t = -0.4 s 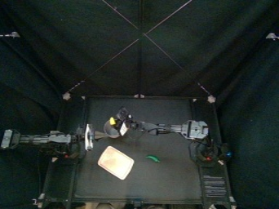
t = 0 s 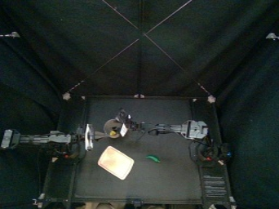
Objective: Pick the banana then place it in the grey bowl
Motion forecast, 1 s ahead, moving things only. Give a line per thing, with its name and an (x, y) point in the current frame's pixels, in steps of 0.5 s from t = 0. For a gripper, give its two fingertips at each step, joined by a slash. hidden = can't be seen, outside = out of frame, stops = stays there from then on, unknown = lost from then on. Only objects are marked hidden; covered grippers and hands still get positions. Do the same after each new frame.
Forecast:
right gripper: (112, 129)/(116, 118) (125, 133)/(127, 123) (133, 138)/(133, 130)

